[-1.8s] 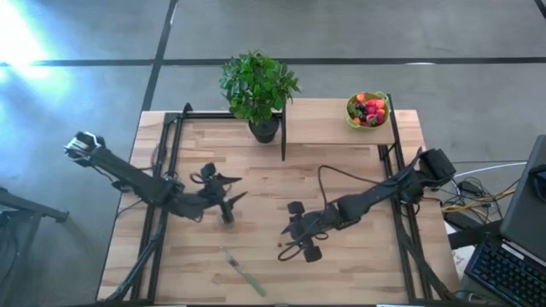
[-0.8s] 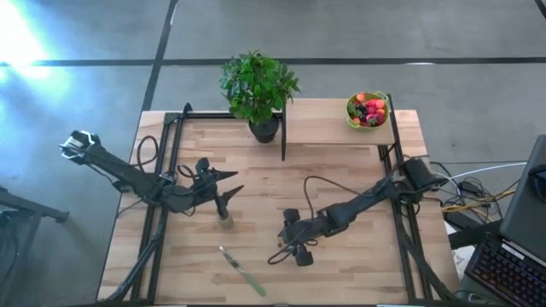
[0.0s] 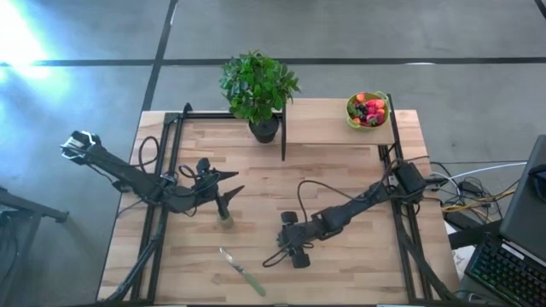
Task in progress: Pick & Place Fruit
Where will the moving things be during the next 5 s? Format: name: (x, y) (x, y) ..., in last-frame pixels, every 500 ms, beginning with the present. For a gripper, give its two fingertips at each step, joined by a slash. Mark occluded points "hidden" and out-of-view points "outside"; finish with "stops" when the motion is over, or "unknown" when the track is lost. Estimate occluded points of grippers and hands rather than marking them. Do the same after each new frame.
robot's left gripper: (237, 171)/(243, 184) (237, 171)/(243, 184) (237, 171)/(243, 184) (237, 171)/(243, 184) (237, 171)/(243, 184) (237, 171)/(243, 184) (237, 171)/(243, 184) (237, 171)/(243, 184) (242, 187)/(244, 201) (236, 199)/(234, 213) (233, 206)/(229, 221)
robot's right gripper: (280, 251)/(278, 242) (279, 248)/(278, 244) (280, 248)/(279, 245) (299, 213)/(298, 209) (335, 141)/(337, 138) (358, 114)/(360, 112) (360, 113)/(363, 111) (358, 112)/(365, 107) (345, 130)/(348, 125) (338, 148)/(339, 145) (337, 149)/(339, 143)

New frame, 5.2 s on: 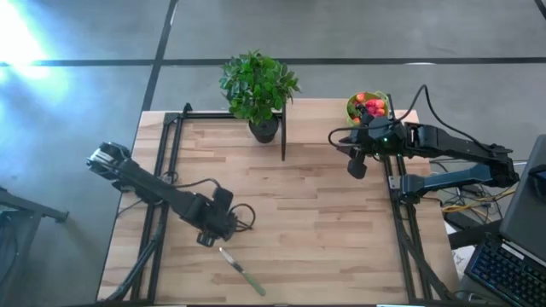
brown kiwi: hidden hidden hidden hidden hidden (284, 228) (300, 223) (315, 210) (328, 200) (327, 198) (330, 191)
robot's left gripper: (229, 211)/(224, 225) (227, 213)/(220, 226) (231, 215)/(224, 227) (231, 216)/(225, 227) (251, 224)/(247, 237) (288, 217)/(286, 231) (304, 216)/(301, 230) (322, 196)/(322, 211) (329, 189)/(330, 205) (329, 187)/(330, 203) (325, 183)/(326, 205)
robot's right gripper: (337, 149)/(339, 143) (337, 150)/(339, 142) (337, 152)/(339, 147) (338, 153)/(339, 150) (329, 177)/(329, 176) (329, 217)/(329, 217) (319, 220)/(315, 212) (326, 216)/(320, 198) (325, 208)/(322, 187) (325, 204)/(323, 189) (326, 203)/(324, 189)

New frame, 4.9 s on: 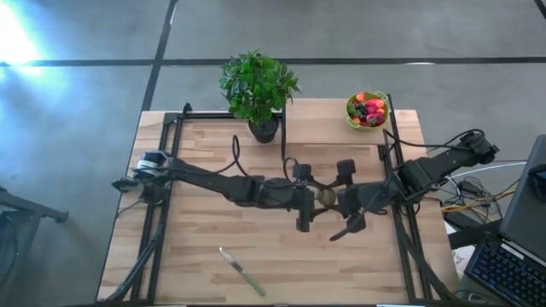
brown kiwi: (327, 197) (344, 167) hidden hidden hidden hidden hidden (366, 102) stops
robot's left gripper: (328, 186)/(328, 206) (300, 163)/(306, 184) (301, 170)/(308, 191) (299, 178)/(303, 200) (295, 177)/(299, 200) (295, 178)/(299, 200) (295, 178)/(299, 200) (295, 178)/(299, 200) (280, 185)/(281, 208) (255, 204)/(252, 229) (251, 221)/(245, 244)
robot's right gripper: (325, 204)/(323, 189) (341, 178)/(342, 164) (355, 130)/(362, 118) (360, 101)/(370, 92) (361, 100)/(371, 92) (359, 105)/(370, 97) (358, 102)/(372, 91) (342, 104)/(352, 93) (329, 137)/(332, 125) (326, 174)/(327, 163) (321, 210)/(320, 200)

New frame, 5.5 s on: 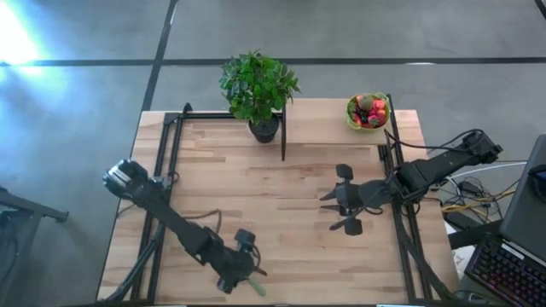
green-handled knife: (243, 272) hidden hidden (253, 259) (253, 257) (251, 257) (251, 257) (251, 257) (251, 257) (251, 257) hidden
robot's left gripper: (257, 256)/(249, 277) (256, 268)/(248, 288) (263, 254)/(254, 273) (274, 241)/(265, 259) (267, 239)/(263, 259) (248, 238)/(246, 258) (263, 246)/(260, 267) (279, 244)/(274, 264) (272, 244)/(268, 264) (270, 247)/(268, 259) (271, 250)/(270, 252)
robot's right gripper: (321, 206)/(321, 201) (321, 205)/(321, 202) (321, 206)/(321, 201) (322, 207)/(322, 200) (322, 206)/(322, 203) (323, 207)/(322, 203) (323, 208)/(322, 201) (323, 207)/(322, 202) (323, 206)/(323, 203) (324, 207)/(323, 202) (323, 226)/(322, 224)

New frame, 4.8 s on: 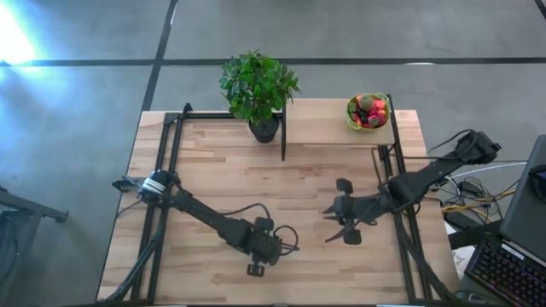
green-handled knife: hidden hidden hidden hidden hidden hidden hidden hidden (311, 218) (311, 167) (312, 126)
robot's left gripper: (269, 250)/(268, 255) (278, 245)/(278, 247) (285, 239)/(285, 241) (287, 236)/(287, 238) (291, 233)/(291, 235) (293, 233)/(293, 235) (293, 233)/(293, 235) (289, 229)/(288, 236) (278, 206)/(279, 221) (267, 190)/(267, 206) (254, 185)/(255, 201)
robot's right gripper: (324, 217)/(324, 214) (318, 232)/(318, 230) (306, 240)/(305, 239) (301, 243)/(301, 238) (299, 242)/(299, 231) (297, 242)/(297, 234) (295, 238)/(296, 237) (297, 237)/(297, 237) (313, 220)/(313, 219) (327, 169)/(328, 168) (331, 141)/(332, 140)

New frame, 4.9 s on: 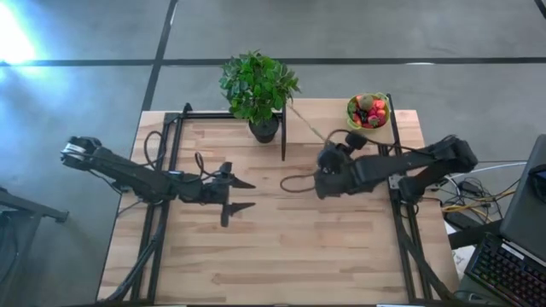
green-handled knife: (311, 126) (316, 124) (322, 123) (328, 121) stops
robot's left gripper: (255, 185)/(255, 201) (254, 186)/(254, 201) (254, 186)/(255, 202) (254, 186)/(255, 201) (254, 186)/(255, 201) (254, 187)/(254, 202) (254, 193)/(254, 195) (236, 190)/(236, 191) (227, 187)/(227, 187) (221, 187)/(221, 187) (218, 186)/(218, 187)
robot's right gripper: (329, 144)/(330, 143) (335, 133)/(336, 132) (337, 134)/(338, 133) (337, 136)/(338, 135) (335, 138)/(338, 134) (325, 145)/(326, 143) (301, 183)/(301, 183) (325, 188)/(325, 187) (332, 182)/(332, 182) (344, 179)/(344, 179) (345, 179)/(345, 179)

